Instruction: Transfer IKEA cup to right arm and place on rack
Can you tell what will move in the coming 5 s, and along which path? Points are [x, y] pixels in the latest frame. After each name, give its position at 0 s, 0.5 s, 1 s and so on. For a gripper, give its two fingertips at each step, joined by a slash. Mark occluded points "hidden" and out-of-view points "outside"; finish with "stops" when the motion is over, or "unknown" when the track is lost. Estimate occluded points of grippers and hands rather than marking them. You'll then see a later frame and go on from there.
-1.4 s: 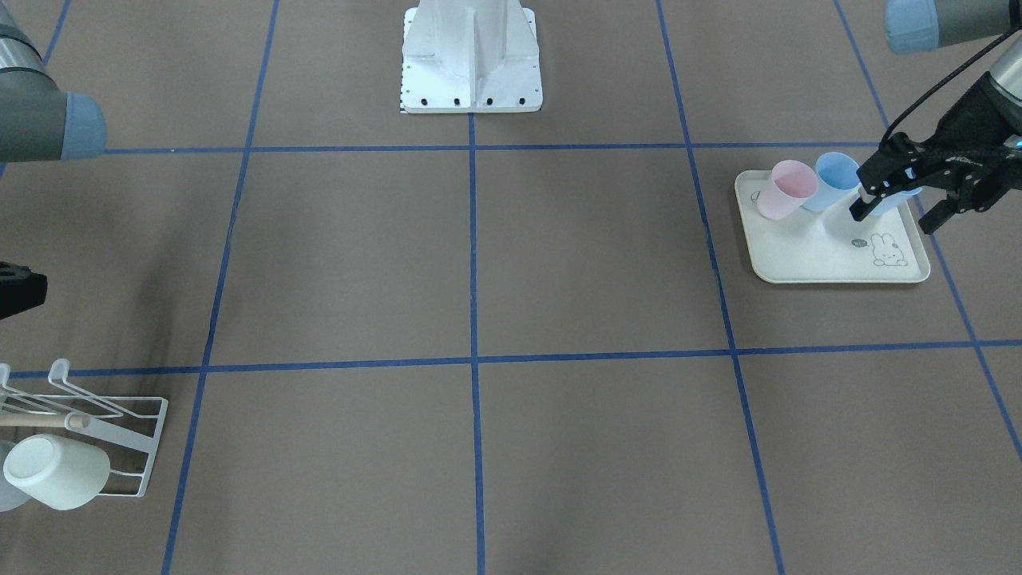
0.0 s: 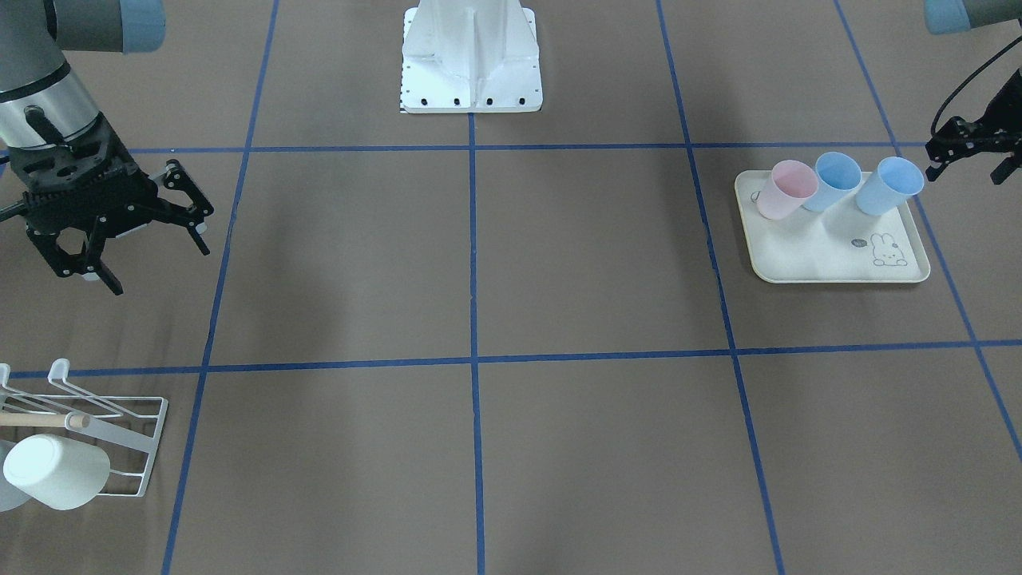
light blue cup: [888, 185] [888, 185] [888, 185] [886, 184] [884, 182] [883, 183] [891, 186] [892, 205] [885, 233] [816, 206] [741, 162]
robot's left gripper: [991, 181]/[931, 178] [969, 178]/[914, 173] [955, 176]/[904, 171] [933, 177]/[901, 173] [916, 178]/[902, 176] [907, 179]/[905, 179] [928, 180]/[927, 180] [959, 208]/[957, 208] [911, 217]/[910, 217] [839, 187]/[838, 187] [740, 159]/[739, 159]
robot's right gripper: [201, 255]/[122, 291] [219, 242]/[144, 279] [218, 242]/[143, 278] [218, 243]/[143, 279] [218, 243]/[143, 279] [221, 242]/[146, 279] [225, 242]/[149, 279] [247, 242]/[171, 282] [297, 241]/[225, 283] [416, 224]/[353, 264] [533, 186]/[482, 230]

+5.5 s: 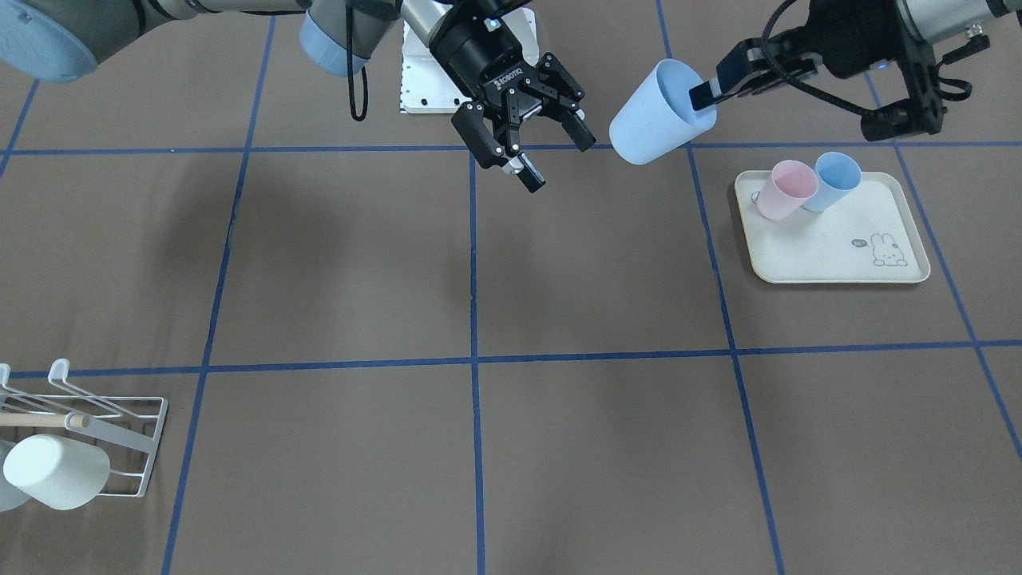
light blue cup: [661, 113] [654, 93] [650, 87] [646, 83] [641, 79] [634, 78] [629, 77] [624, 77] stops
robot's left gripper: [695, 103]/[694, 103] [687, 81]/[686, 81] [686, 75]/[685, 75] [682, 73]/[681, 73] [676, 71]/[675, 71] [668, 70]/[667, 70] [662, 69]/[661, 69] [658, 69]/[657, 69] stops
robot's right gripper: [586, 150]/[539, 188] [600, 125]/[560, 161] [606, 111]/[569, 143] [612, 101]/[574, 132] [617, 95]/[579, 126] [617, 95]/[579, 126] [617, 95]/[579, 126] [617, 95]/[579, 125] [617, 95]/[579, 125] [616, 99]/[585, 124] [617, 99]/[588, 122]

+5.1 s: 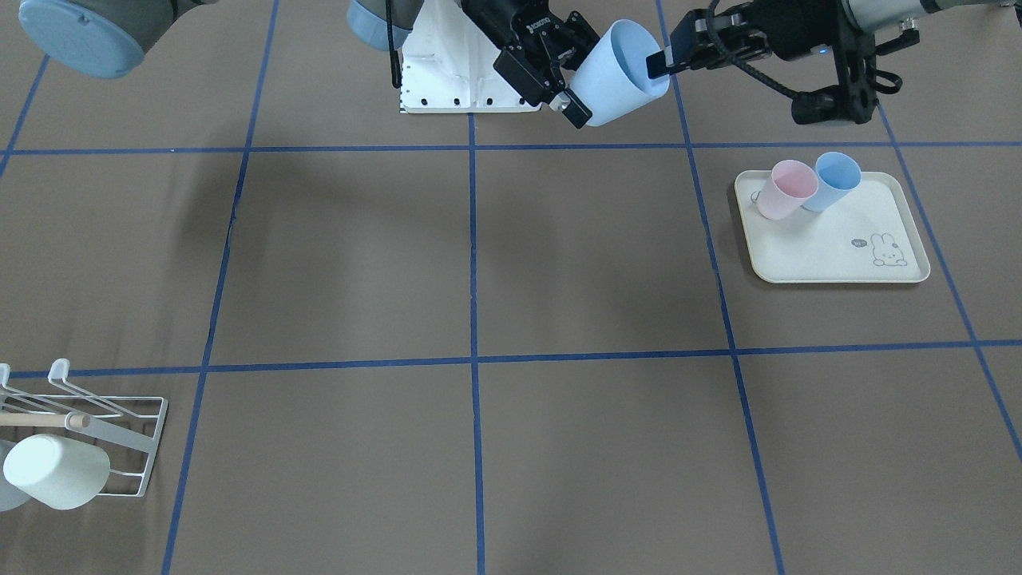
light blue cup: [616, 73] [616, 74] [615, 75] [591, 93] [546, 129] [437, 185] [281, 257] [134, 324] [66, 334] [12, 345] [27, 355]
robot's left gripper: [651, 70]/[650, 70] [650, 70]/[648, 70] [670, 70]/[633, 61] [706, 75]/[655, 61] [745, 145]/[695, 138] [815, 211]/[757, 202] [893, 231]/[829, 220] [903, 228]/[840, 217] stops
robot's right gripper: [617, 98]/[588, 121] [617, 98]/[588, 120] [616, 101]/[589, 121] [597, 109]/[570, 129] [534, 154]/[503, 169] [430, 233]/[398, 251] [231, 299]/[201, 322] [5, 320]/outside outside outside outside

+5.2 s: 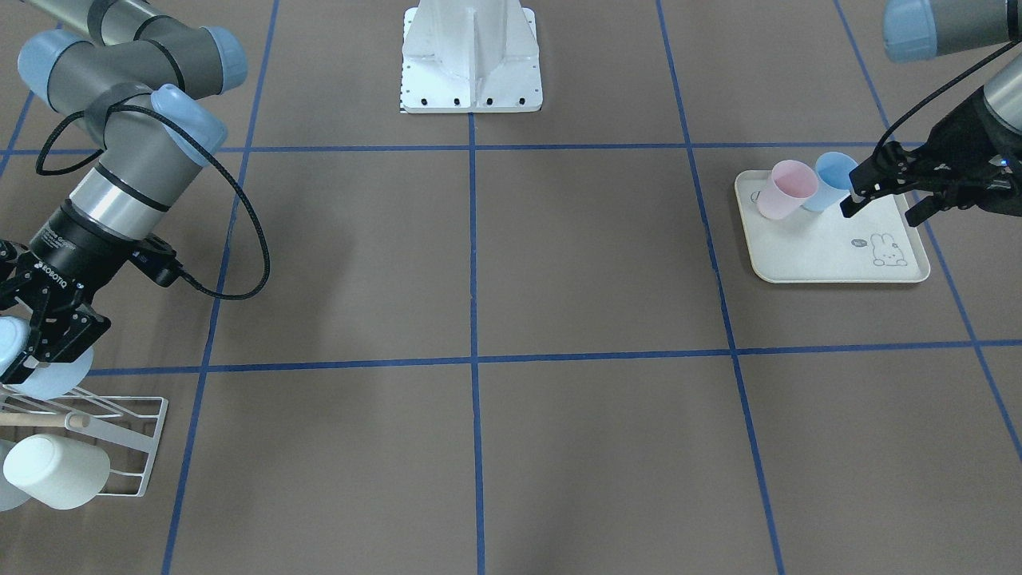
light blue cup: [35, 359] [39, 363] [52, 370] [71, 380] stops
robot's left gripper: [906, 221]/[845, 212] [899, 218]/[840, 208] [898, 217]/[840, 207] [898, 217]/[840, 207] [899, 218]/[840, 208] [910, 220]/[850, 209] [965, 216]/[899, 201] [970, 213]/[904, 198] [963, 199]/[902, 191] [913, 187]/[860, 179] [897, 177]/[849, 167]
robot's right gripper: outside/[8, 379] outside/[15, 384] outside/[24, 388] outside/[27, 392] outside/[44, 396] [43, 335]/[79, 381] [168, 290]/[136, 327] [290, 255]/[222, 284] [354, 231]/[282, 257] [382, 210]/[311, 237] [392, 199]/[323, 229]

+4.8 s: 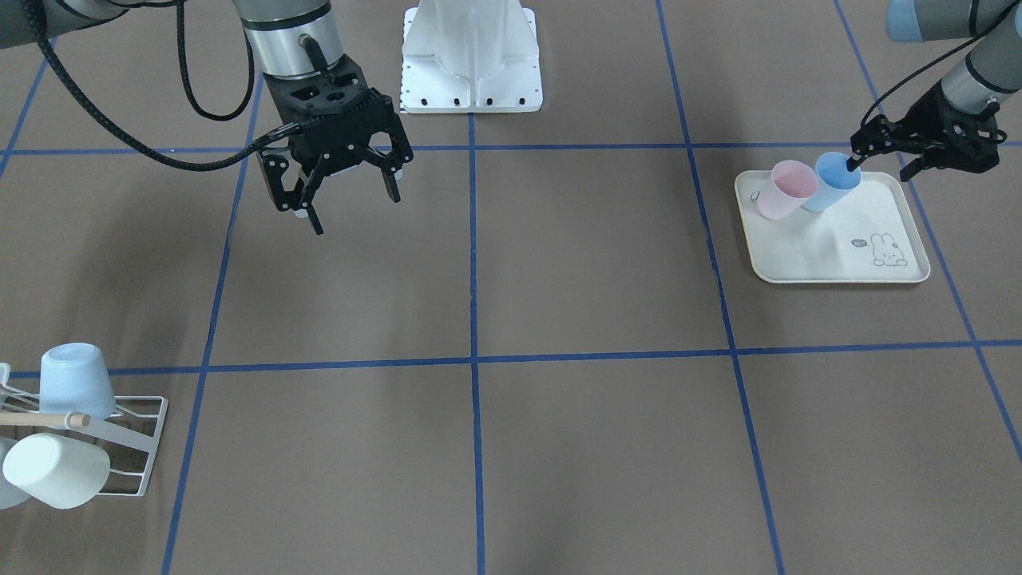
light blue cup: [830, 180] [831, 181] [832, 182] [830, 182] [828, 182] [848, 195] [856, 212] [815, 204] [742, 166] [692, 142] [670, 139]
robot's left gripper: [898, 177]/[849, 167] [886, 179]/[852, 173] [870, 180]/[857, 177] [857, 182]/[847, 180] [851, 182]/[849, 182] [869, 186]/[867, 186] [894, 209]/[893, 209] [830, 202]/[829, 202] [761, 155]/[760, 155] [725, 125]/[724, 125] [708, 130]/[707, 130]
robot's right gripper: [392, 200]/[323, 229] [391, 200]/[323, 230] [390, 201]/[321, 230] [389, 202]/[321, 231] [390, 201]/[322, 230] [390, 203]/[322, 232] [423, 220]/[356, 254] [457, 220]/[390, 256] [518, 215]/[460, 256] [554, 193]/[508, 235] [591, 153]/[550, 191]

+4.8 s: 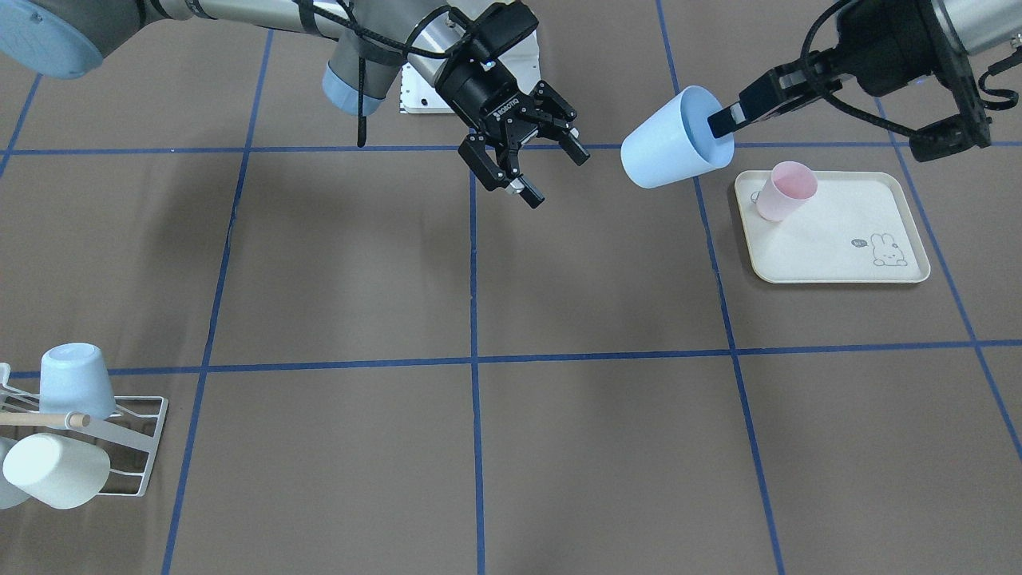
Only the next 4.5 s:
light blue cup: [677, 139] [655, 139] [631, 133] [624, 130] [622, 128] [619, 128] [615, 128] stops
robot's left gripper: [714, 128]/[712, 128] [694, 131]/[693, 131] [667, 125]/[665, 126] [658, 122]/[657, 122] [659, 121]/[658, 121] [657, 122]/[656, 123] [651, 122]/[650, 122] stops
robot's right gripper: [582, 164]/[540, 204] [605, 138]/[563, 174] [616, 126]/[573, 162] [613, 128]/[572, 161] [606, 135]/[564, 168] [607, 132]/[565, 164] stops

